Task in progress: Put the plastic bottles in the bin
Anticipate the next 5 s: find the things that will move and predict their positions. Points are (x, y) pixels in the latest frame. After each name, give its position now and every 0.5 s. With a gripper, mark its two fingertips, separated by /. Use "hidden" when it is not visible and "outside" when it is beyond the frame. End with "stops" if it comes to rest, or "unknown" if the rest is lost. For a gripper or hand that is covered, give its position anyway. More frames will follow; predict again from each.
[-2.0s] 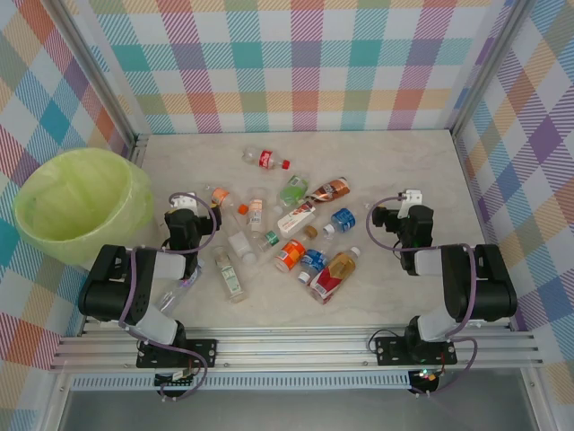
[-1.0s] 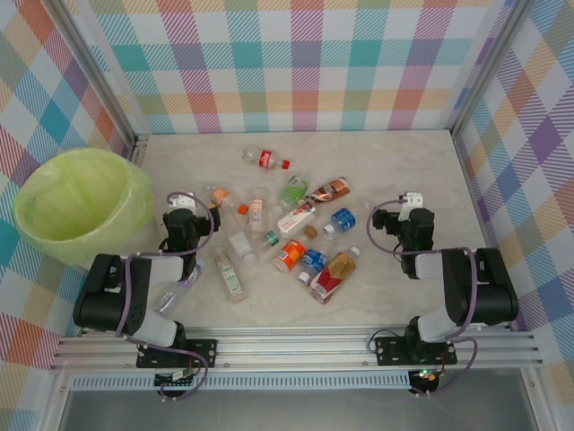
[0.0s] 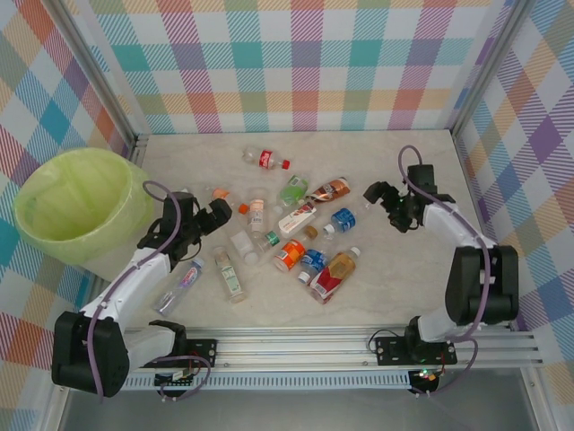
clear bottle with blue label: (348, 217) (348, 217) (353, 220) (361, 205) (335, 201) (314, 200) (302, 194) (213, 171) (113, 157) (103, 178) hidden
robot's left gripper: (200, 224)/(225, 209) (208, 231)/(232, 215) (212, 233)/(235, 217) (235, 225)/(258, 214) (294, 204)/(313, 210) (313, 198)/(327, 209) (312, 197)/(324, 204) (214, 151)/(238, 153) (65, 165)/(91, 152) (73, 208)/(92, 192) (76, 212)/(102, 188)
robot's right gripper: (367, 198)/(388, 218) (350, 202)/(370, 221) (358, 205)/(370, 218) (367, 183)/(380, 194) (336, 173)/(347, 178) (307, 174)/(317, 177) (305, 173)/(320, 175) (332, 155)/(355, 161) (334, 163)/(361, 169) (328, 170)/(356, 175) (327, 173)/(355, 179)

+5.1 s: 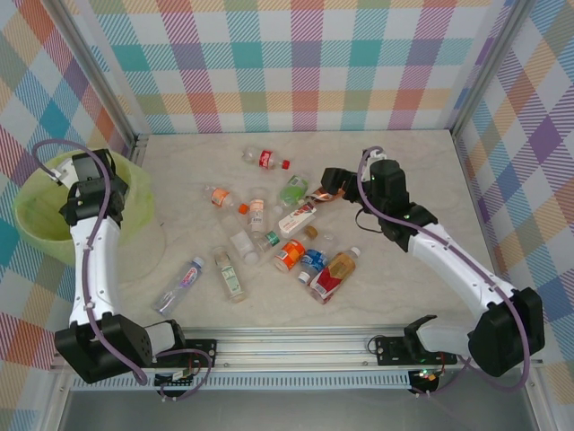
slim clear water bottle: (178, 287) (178, 287) (178, 287) (178, 287) (194, 291) (221, 296) (221, 297) (219, 300) (217, 298) (220, 274) (218, 193)
clear bottle with white and green label: (229, 275) (229, 275) (229, 275) (229, 275) (234, 276) (246, 279) stops
robot's left gripper: (76, 210)/(103, 185) (138, 179)/(175, 163) (189, 235)/(226, 236) (168, 270)/(202, 262) (168, 287)/(192, 262) (195, 280)/(214, 256) (200, 289)/(231, 276) (201, 303)/(226, 293) (210, 297)/(226, 291) (211, 285)/(224, 280) (227, 199)/(240, 196)
robot's right gripper: (327, 173)/(355, 179) (332, 171)/(361, 177) (339, 178)/(368, 186) (343, 185)/(373, 192) (342, 186)/(372, 194) (342, 186)/(371, 194) (340, 189)/(369, 197) (339, 190)/(368, 198) (339, 190)/(369, 198) (342, 186)/(371, 193) (340, 181)/(369, 188)

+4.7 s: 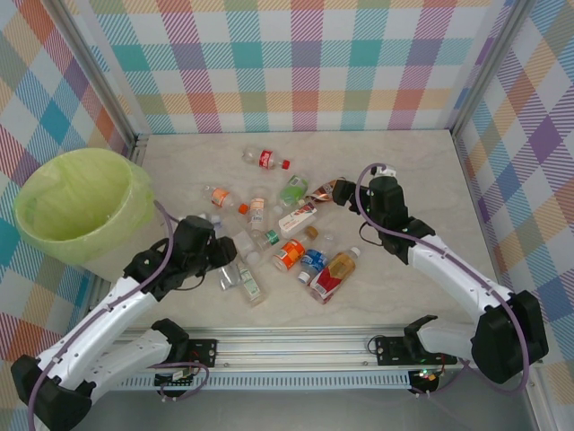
slim clear water bottle: (224, 254) (213, 139) (79, 149) hidden hidden hidden hidden hidden hidden hidden hidden
bottle with gold and red label: (334, 276) (334, 276) (334, 276) (334, 276) (334, 276) (334, 276) (334, 276) (334, 276) (336, 275) (336, 267) (323, 234)
robot's left gripper: (218, 252)/(231, 248) (203, 136)/(219, 134) (76, 153)/(92, 145) (83, 201)/(99, 187) (90, 205)/(115, 182) (121, 175)/(149, 153) (203, 191)/(230, 182) (216, 208)/(240, 196) (219, 211)/(242, 200) (253, 217)/(278, 213) (291, 232)/(313, 237)
robot's right gripper: (340, 184)/(370, 192) (340, 177)/(370, 185) (349, 176)/(378, 185) (346, 181)/(376, 188) (344, 187)/(373, 193) (343, 200)/(373, 205) (341, 230)/(370, 237) (337, 254)/(362, 271) (334, 259)/(352, 272) (336, 245)/(351, 255) (318, 207)/(332, 215)

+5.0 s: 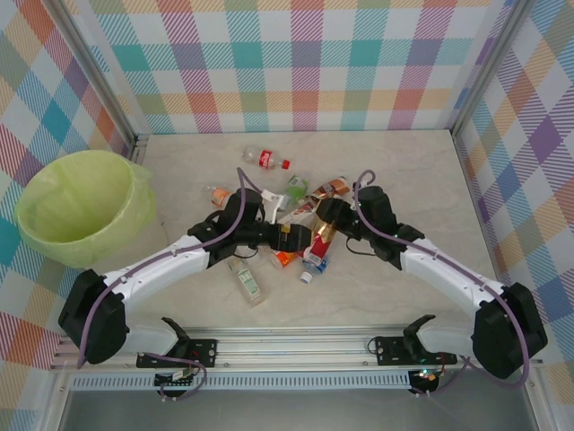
bottle with gold and red label: (323, 234) (313, 216) (313, 214) (293, 205) (194, 175) (94, 146) (95, 168) (115, 196) hidden (106, 232) (106, 232)
bin with green liner: (90, 216) (90, 216) (90, 216) (90, 216) (90, 216) (90, 216) (94, 217) (100, 219) (104, 221) stops
robot's left gripper: (291, 232)/(312, 237) (303, 231)/(319, 240) (305, 228)/(318, 235) (285, 219)/(301, 224) (219, 177)/(241, 179) (94, 157)/(119, 150) (89, 205)/(109, 192) (106, 208)/(129, 190) (105, 195)/(132, 171) (177, 187)/(212, 175) (219, 271)/(251, 259)
robot's right gripper: (319, 208)/(332, 216) (304, 193)/(316, 199) (305, 189)/(320, 197) (316, 185)/(341, 192) (326, 194)/(354, 203) (326, 194)/(354, 203) (326, 196)/(354, 205) (327, 196)/(355, 205) (327, 197)/(355, 206) (325, 199)/(353, 207) (326, 202)/(354, 211)

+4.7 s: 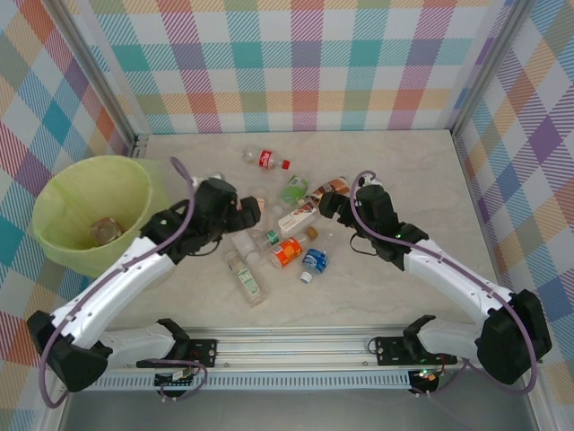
clear bottle with white and green label: (246, 279) (243, 280) (240, 281) (239, 253) (239, 217) (211, 185) (141, 157) hidden hidden hidden hidden
robot's left gripper: (215, 215)/(250, 207) (225, 288)/(255, 276) (232, 291)/(256, 283) (235, 284)/(252, 279) (242, 233)/(259, 232) (212, 172)/(232, 169) (140, 156)/(162, 150) (84, 198)/(103, 186) (65, 234)/(91, 202) (104, 214)/(130, 185) (127, 197)/(148, 172)
robot's right gripper: (325, 199)/(353, 208) (325, 204)/(353, 213) (324, 205)/(352, 214) (323, 207)/(351, 215) (321, 206)/(349, 214) (318, 200)/(345, 208) (304, 202)/(328, 204) (302, 201)/(326, 201) (304, 199)/(328, 198) (310, 215)/(336, 215) (313, 246)/(340, 257)

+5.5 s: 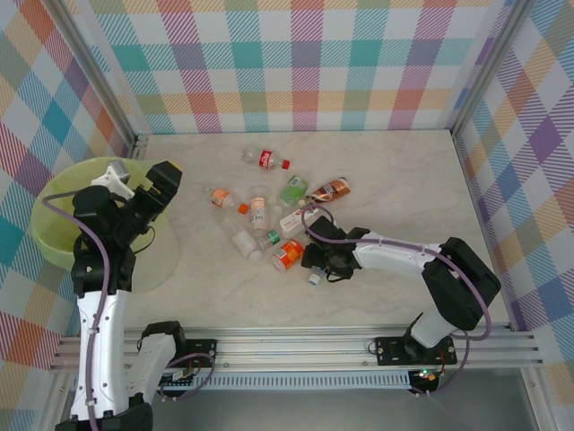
clear bottle with blue label: (321, 258) (327, 257) (330, 253) (314, 230) (297, 220) (289, 216) (268, 203) (217, 173) (167, 144) (77, 178) hidden
robot's left gripper: (164, 187)/(178, 166) (214, 190)/(234, 174) (238, 193)/(264, 181) (251, 198)/(278, 188) (277, 200)/(298, 194) (277, 201)/(299, 196) (282, 201)/(297, 199) (254, 186)/(270, 186) (147, 135)/(170, 131) (62, 176)/(85, 165) (65, 212)/(92, 194)
robot's right gripper: (309, 262)/(335, 269) (318, 263)/(340, 265) (320, 262)/(341, 260) (302, 239)/(320, 235) (279, 232)/(293, 223) (276, 228)/(290, 220) (273, 231)/(285, 221) (274, 224)/(296, 204) (293, 203)/(324, 190) (308, 206)/(340, 197) (310, 206)/(342, 197)

